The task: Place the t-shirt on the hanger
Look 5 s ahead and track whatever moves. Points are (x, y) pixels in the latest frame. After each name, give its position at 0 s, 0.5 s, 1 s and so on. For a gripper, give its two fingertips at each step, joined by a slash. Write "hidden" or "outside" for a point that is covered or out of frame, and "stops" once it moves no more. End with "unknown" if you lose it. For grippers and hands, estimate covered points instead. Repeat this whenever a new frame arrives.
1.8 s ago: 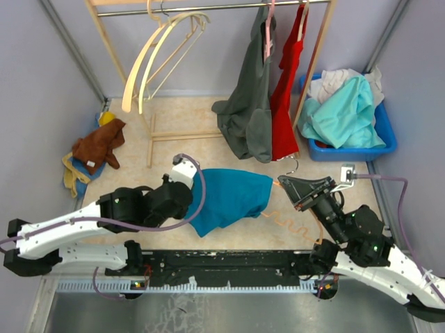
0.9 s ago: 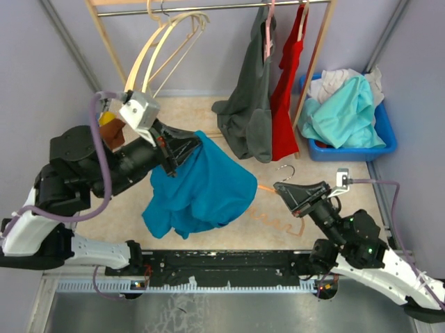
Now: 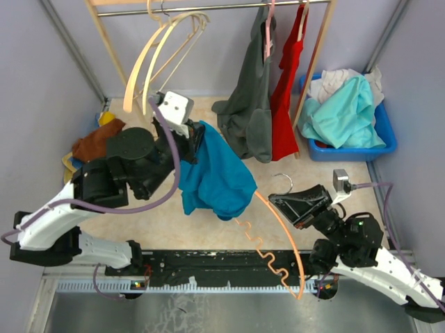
teal t-shirt: (216, 177) (222, 200) (227, 221) (228, 221) (216, 216) (211, 213) (210, 212) (209, 212) (207, 214) (206, 219) (206, 221)
orange wavy hanger: (268, 230) (271, 233) (272, 235) (263, 236) (263, 239) (261, 242) (259, 246) (259, 250) (257, 256) (257, 257) (254, 237)
robot's left gripper: (203, 124)/(203, 124) (199, 130)/(210, 135) (225, 165)/(236, 177) (215, 185)/(225, 197) (218, 203)/(227, 214) (228, 205)/(237, 216) (226, 210)/(237, 226) (229, 219)/(236, 232) (234, 223)/(243, 234) (227, 229)/(238, 237) (220, 228)/(233, 236)
robot's right gripper: (270, 195)/(270, 195) (275, 197)/(275, 197) (260, 200)/(260, 200) (248, 202)/(248, 202) (251, 209)/(251, 209) (251, 217)/(251, 217) (248, 222)/(249, 221) (246, 227)/(247, 226) (247, 231)/(247, 230) (245, 227)/(245, 227) (250, 209)/(250, 209)

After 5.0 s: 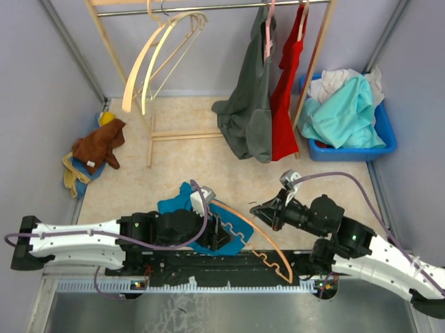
teal t-shirt: (206, 221) (207, 222) (207, 224) (205, 217) (203, 209) (199, 207) (197, 207) (197, 207) (196, 207) (196, 210) (197, 214)
orange wavy hanger: (254, 237) (254, 230) (256, 213) (257, 211) (258, 209) (261, 206) stops
robot's left gripper: (220, 228)/(233, 236) (217, 212)/(234, 221) (191, 211)/(213, 217) (188, 207)/(200, 209) (194, 189)/(194, 189) (182, 189)/(182, 189) (180, 189)/(180, 189) (179, 191)/(179, 191) (177, 191)/(177, 191) (175, 190)/(175, 190) (170, 197)/(188, 200)
robot's right gripper: (250, 209)/(250, 209) (250, 202)/(250, 202) (255, 186)/(255, 186) (259, 185)/(260, 185) (263, 182)/(263, 182) (262, 183)/(278, 182) (262, 186)/(283, 185) (222, 211)/(239, 207) (209, 205)/(226, 203) (218, 209)/(219, 209) (222, 193)/(223, 193)

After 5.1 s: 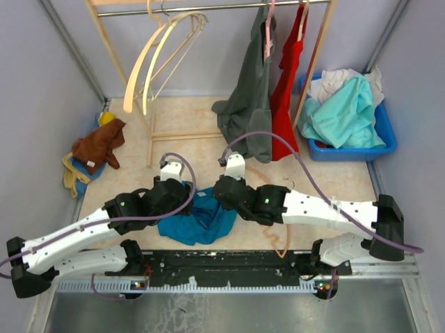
teal t-shirt: (197, 215) (197, 215) (192, 208) (171, 172) (146, 150) (165, 178) (185, 206) (182, 207) (178, 206) (180, 206) (182, 206)
robot's left gripper: (174, 197)/(192, 200) (182, 203)/(188, 204) (182, 187)/(182, 187) (132, 125)/(132, 125) (77, 98)/(77, 98) (96, 102)/(96, 102) (158, 184)/(158, 184) (160, 194)/(160, 194) (161, 199)/(168, 199) (173, 196)/(182, 195) (180, 196)/(192, 195)
robot's right gripper: (223, 193)/(223, 193) (222, 191)/(222, 191) (222, 186)/(222, 186) (205, 137)/(206, 137) (173, 103)/(173, 102) (175, 104)/(175, 104) (212, 190)/(212, 190) (209, 197)/(209, 197) (207, 187)/(207, 187) (214, 184)/(215, 184) (214, 181)/(214, 181)

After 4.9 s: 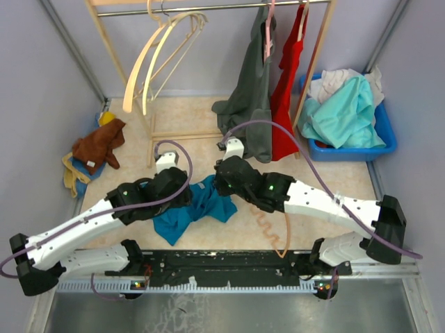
teal t-shirt: (182, 206) (181, 205) (181, 204) (174, 194) (167, 183) (170, 190) (177, 202) (179, 207) (179, 207) (179, 204) (177, 197)
robot's left gripper: (179, 195)/(191, 194) (182, 205)/(192, 204) (185, 204)/(185, 204) (170, 178)/(170, 178) (130, 143)/(130, 143) (166, 206)/(166, 206) (178, 207)/(185, 207) (188, 204)/(198, 204) (189, 210)/(195, 210) (187, 209)/(187, 209) (173, 179)/(173, 179)
robot's right gripper: (214, 181)/(215, 181) (213, 179)/(213, 179) (215, 176)/(215, 176) (218, 176)/(218, 176) (195, 145)/(195, 145) (225, 184)/(226, 184) (230, 189)/(230, 189) (226, 185)/(226, 185) (225, 183)/(225, 183) (226, 182)/(226, 182) (222, 178)/(223, 178)

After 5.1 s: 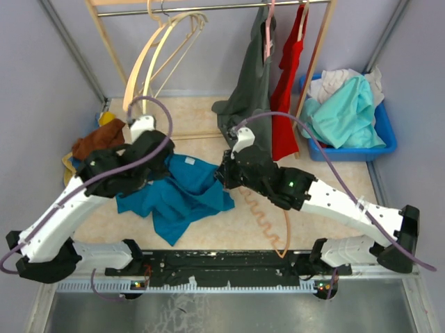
teal t-shirt: (177, 195) (178, 197) (190, 210) (192, 211) (192, 211) (191, 210) (188, 210) (182, 209) (176, 208) stops
orange wavy hanger: (264, 205) (264, 205) (264, 205) (264, 205) (264, 205) (264, 205) (253, 204) (245, 217) (238, 233) (236, 236) (234, 236)
red top on hanger: (286, 94) (286, 94) (286, 94) (286, 92) (284, 87) (283, 85) (283, 85) (283, 88) (282, 92) (282, 94) (282, 96)
robot's left gripper: (161, 166)/(161, 166) (162, 183)/(162, 183) (175, 208)/(175, 208) (178, 205)/(178, 205) (180, 203)/(180, 203) (182, 200)/(182, 200) (183, 199)/(183, 199) (182, 196)/(182, 196) (180, 187)/(180, 187) (178, 186)/(178, 186) (180, 183)/(180, 183)
robot's right gripper: (215, 172)/(216, 172) (218, 185)/(219, 185) (231, 214)/(243, 212) (274, 184)/(284, 185) (265, 182)/(279, 180) (262, 181)/(271, 180) (264, 185)/(264, 185) (261, 170)/(261, 170) (244, 202)/(245, 202) (248, 207)/(248, 207) (242, 208)/(242, 207)

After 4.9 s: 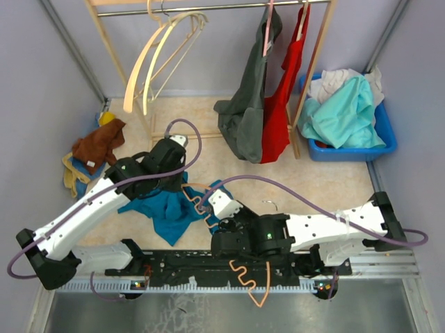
teal t-shirt: (175, 206) (175, 205) (174, 205) (173, 204) (174, 202) (176, 201) (182, 209) (194, 207) (206, 198) (212, 197) (205, 189)
orange wavy hanger: (234, 237) (234, 231) (235, 227) (238, 223) (235, 220) (229, 218) (226, 224) (231, 222) (240, 216) (243, 215) (245, 212)
robot's left gripper: (180, 184)/(180, 184) (179, 184)/(179, 184) (181, 184)/(181, 184) (184, 182)/(184, 182) (204, 179)/(204, 179) (221, 181)/(221, 181) (227, 178)/(234, 184) (191, 161)/(200, 168) (180, 181)/(188, 185) (187, 180)/(187, 180) (181, 151)/(181, 151)
robot's right gripper: (243, 208)/(243, 207) (242, 203)/(242, 203) (245, 202)/(246, 202) (247, 199)/(248, 199) (236, 191)/(236, 191) (229, 188)/(229, 188) (232, 197)/(232, 197) (244, 194)/(244, 194) (255, 186)/(255, 186) (259, 186)/(259, 186) (263, 187)/(263, 187)

